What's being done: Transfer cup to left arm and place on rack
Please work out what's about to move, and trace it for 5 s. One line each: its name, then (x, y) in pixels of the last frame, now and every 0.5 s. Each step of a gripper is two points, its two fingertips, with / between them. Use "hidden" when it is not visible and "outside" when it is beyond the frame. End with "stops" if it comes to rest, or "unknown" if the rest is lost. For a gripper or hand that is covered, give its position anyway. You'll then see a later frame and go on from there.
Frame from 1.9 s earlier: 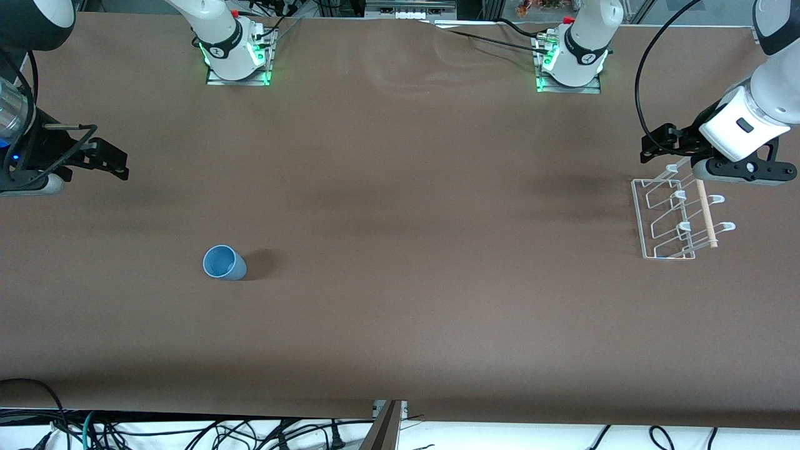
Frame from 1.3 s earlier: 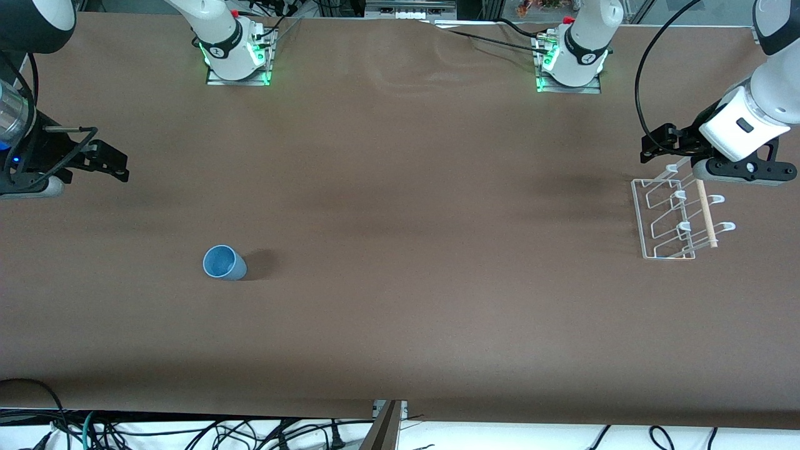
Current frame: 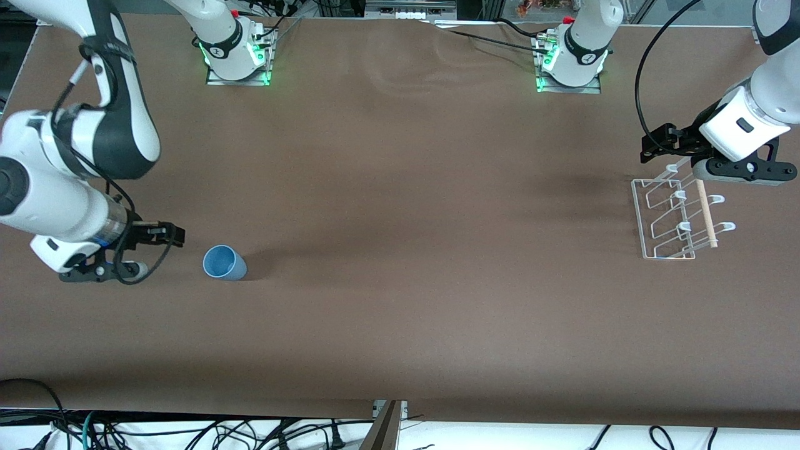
blue plastic cup: (224, 262) (224, 262) (224, 262) (224, 263) (229, 266) (252, 271) (317, 263) (391, 244) (436, 227) (462, 212) (471, 208)
robot's left gripper: (643, 158)/(689, 163) (643, 158)/(689, 163) (643, 158)/(689, 163) (643, 158)/(689, 163) (643, 158)/(689, 163) (643, 158)/(689, 162) (634, 158)/(680, 163) (593, 157)/(627, 182) (550, 177)/(571, 215) (521, 194)/(539, 237) (504, 192)/(520, 236)
robot's right gripper: (134, 244)/(177, 242) (171, 260)/(208, 259) (189, 265)/(223, 264) (199, 264)/(221, 264) (211, 266)/(213, 266) (235, 273)/(236, 273) (303, 263)/(304, 263) (377, 242)/(379, 243) (425, 223)/(427, 223) (450, 207)/(451, 207) (456, 204)/(458, 204)

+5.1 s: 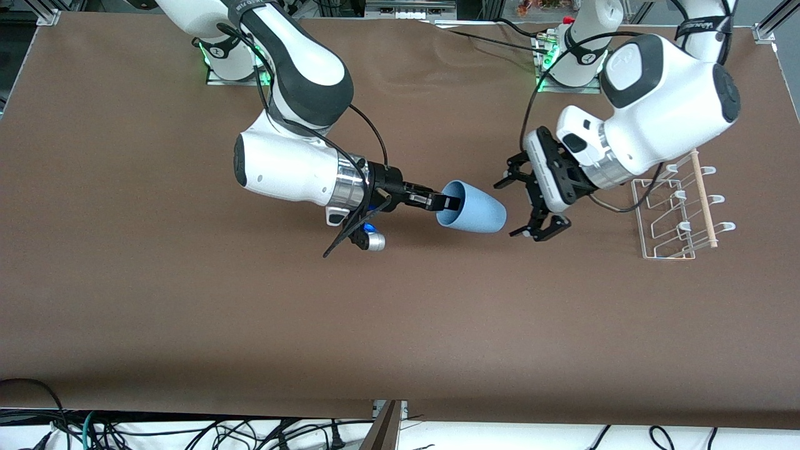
blue plastic cup: (471, 207) (471, 207) (470, 210) (477, 210) (495, 210) hidden hidden hidden hidden hidden hidden
robot's left gripper: (498, 190)/(514, 234) (476, 198)/(492, 240) (473, 205)/(484, 238) (472, 203)/(484, 236) (503, 196)/(511, 228) (566, 188)/(575, 218) (642, 176)/(652, 205) (720, 181)/(733, 210) (721, 189)/(737, 217) (712, 198)/(728, 225) (708, 202)/(723, 228)
robot's right gripper: (456, 204)/(458, 204) (456, 204)/(458, 204) (456, 205)/(457, 206) (440, 210)/(454, 217) (362, 220)/(384, 233) (290, 227)/(320, 234) (203, 239)/(243, 244) (108, 220)/(155, 228) (75, 195)/(127, 202) (65, 190)/(118, 193) (65, 189)/(118, 193)

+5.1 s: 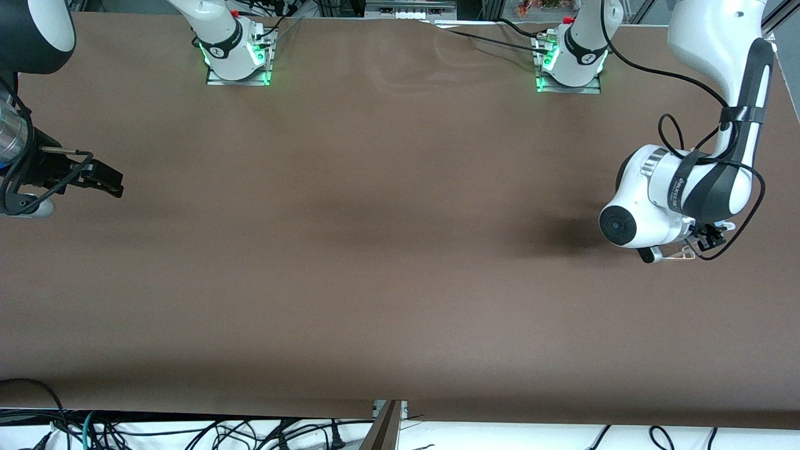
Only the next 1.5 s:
robot's left gripper: (706, 202)/(722, 228) (703, 199)/(725, 234) (670, 181)/(711, 201) (627, 192)/(670, 192)

